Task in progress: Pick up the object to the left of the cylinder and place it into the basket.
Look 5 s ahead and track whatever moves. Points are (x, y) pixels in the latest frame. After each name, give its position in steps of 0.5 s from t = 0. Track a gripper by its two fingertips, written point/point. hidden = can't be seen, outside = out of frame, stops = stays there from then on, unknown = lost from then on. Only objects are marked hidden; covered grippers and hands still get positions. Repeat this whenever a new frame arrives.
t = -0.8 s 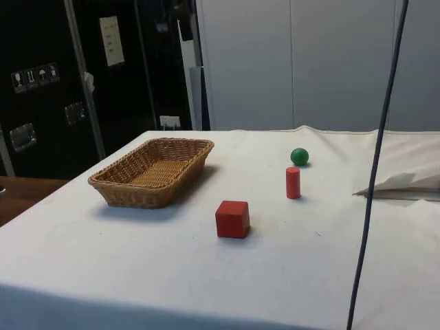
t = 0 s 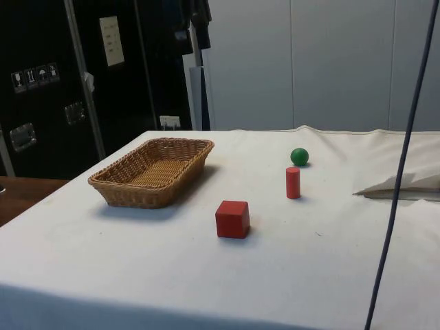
red cube: (232, 219) (232, 219) (232, 219) (232, 219) (232, 219) (232, 219) (233, 219) (234, 219) (234, 219) (236, 216) (229, 203)
black robot gripper: (186, 52)/(204, 47) (189, 75)/(207, 66) (193, 98)/(210, 85) (196, 124)/(214, 108) (205, 155)/(222, 135) (215, 184)/(231, 161) (222, 207)/(236, 182) (229, 218)/(243, 193) (230, 223)/(243, 197) (230, 223)/(241, 202) (223, 212)/(233, 193)

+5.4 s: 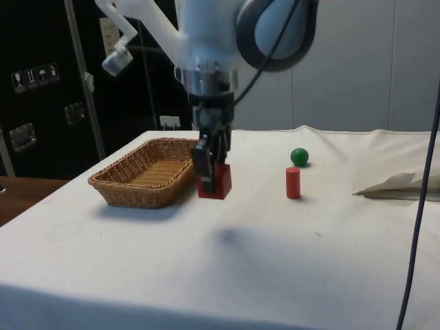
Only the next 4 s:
red cube: (214, 181) (188, 159) (163, 140) (147, 132) (141, 133) (147, 145) (152, 158) (153, 168) (153, 168)
black robot gripper: (208, 190)/(219, 171) (182, 167)/(194, 150) (157, 146)/(169, 131) (140, 138)/(153, 123) (134, 139)/(147, 125) (141, 150)/(153, 137) (145, 162)/(160, 148) (144, 169)/(164, 153) (142, 165)/(163, 149)

